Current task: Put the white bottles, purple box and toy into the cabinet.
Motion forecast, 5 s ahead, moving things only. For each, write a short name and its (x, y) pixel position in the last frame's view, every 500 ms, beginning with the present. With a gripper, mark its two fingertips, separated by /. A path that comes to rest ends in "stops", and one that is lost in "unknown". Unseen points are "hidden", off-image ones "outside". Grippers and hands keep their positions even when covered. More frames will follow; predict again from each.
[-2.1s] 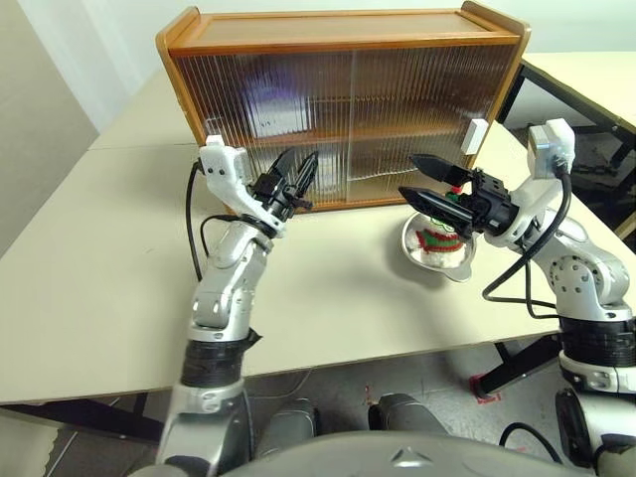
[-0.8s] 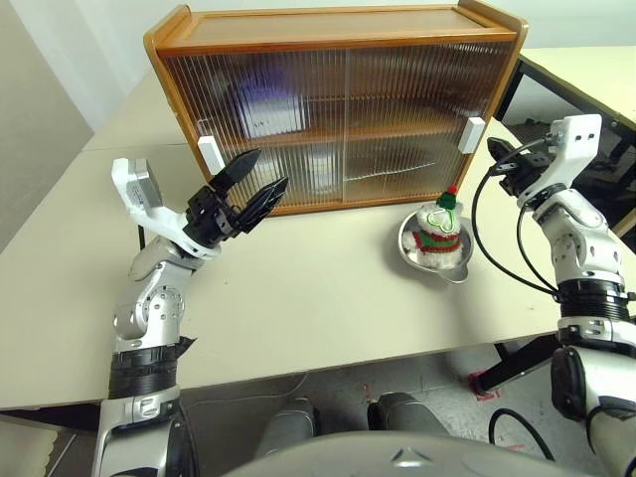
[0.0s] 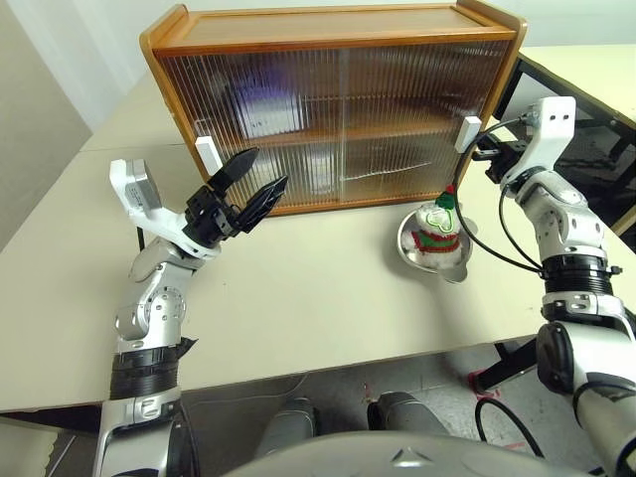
ribbed glass sliding door: (412, 119) (380, 120) (329, 121) (300, 123) (294, 123) stops
white plush toy with green hat: (437, 233) (437, 233) (437, 233) (437, 233) (437, 233) (437, 233) (437, 233) (438, 233) (440, 234) (439, 226) (433, 175)
right gripper: (476, 137)/(480, 134) (444, 140)/(447, 137) (402, 143)/(405, 140) (375, 141)/(377, 138) (393, 136)/(396, 133) (433, 148)/(440, 142) (456, 225)/(478, 207) (446, 244)/(466, 226) (437, 242)/(455, 223) (440, 226)/(448, 219) (436, 175)/(443, 168)

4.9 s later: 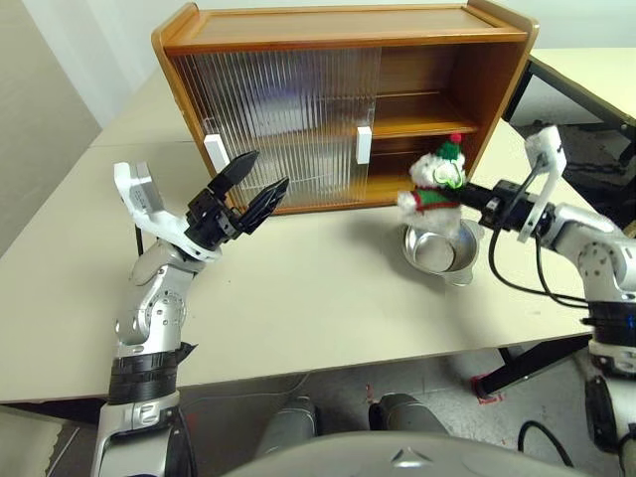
ribbed glass sliding door: (294, 123) (294, 123) (294, 123) (299, 123) (300, 123) (300, 123) (300, 123) (300, 123) (303, 122) stops
white plush toy with green hat: (434, 191) (428, 113) (431, 90) (421, 87) (418, 89) (418, 92) (418, 94) (420, 92) (422, 91) stops
right gripper: (437, 190)/(444, 183) (431, 115)/(438, 110) (435, 88)/(441, 84) (425, 88)/(433, 83) (433, 107)/(448, 100) (452, 137)/(474, 131) (475, 185)/(492, 182) (487, 248)/(490, 246) (476, 266)/(476, 253) (465, 283)/(462, 260) (457, 274)/(457, 265)

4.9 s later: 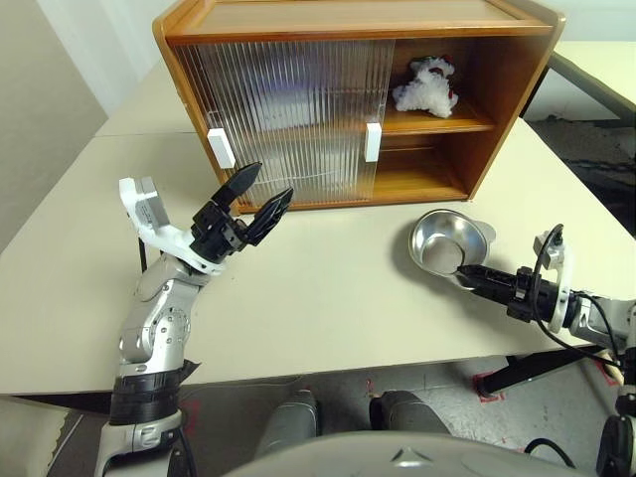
ribbed glass sliding door: (307, 119) (307, 119) (307, 119) (307, 119) (307, 119) (307, 119) (307, 119) (302, 120) (297, 121) (305, 119) (331, 118)
steel bowl with handles: (449, 246) (434, 225) (430, 178) (423, 166) (420, 159) (420, 158) (419, 157) (414, 158) (406, 158) (413, 157) (415, 156)
right gripper: (457, 279)/(457, 268) (455, 253)/(455, 250) (445, 208)/(445, 204) (430, 191)/(430, 187) (422, 182)/(425, 173) (418, 183)/(427, 165) (414, 185)/(428, 156) (387, 189)/(396, 173) (346, 179)/(348, 176) (351, 153)/(354, 150) (376, 137)/(380, 134)

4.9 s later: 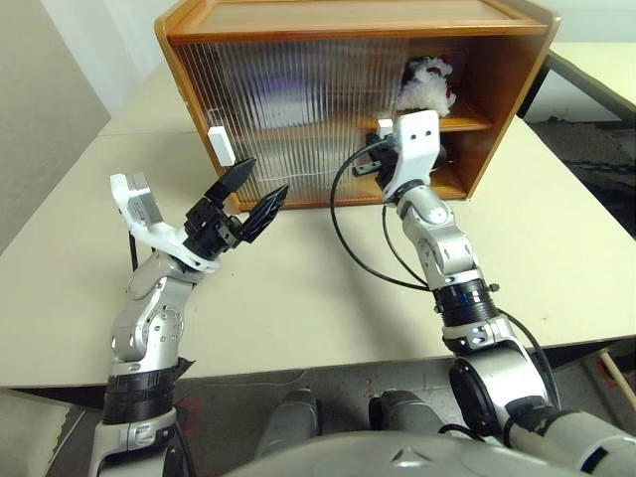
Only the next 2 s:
ribbed glass sliding door: (320, 118) (375, 116) (415, 115) (426, 114) (423, 115)
right gripper: (365, 137)/(369, 134) (419, 136)/(423, 133) (459, 136)/(463, 134) (452, 140)/(463, 136) (430, 180)/(458, 171)

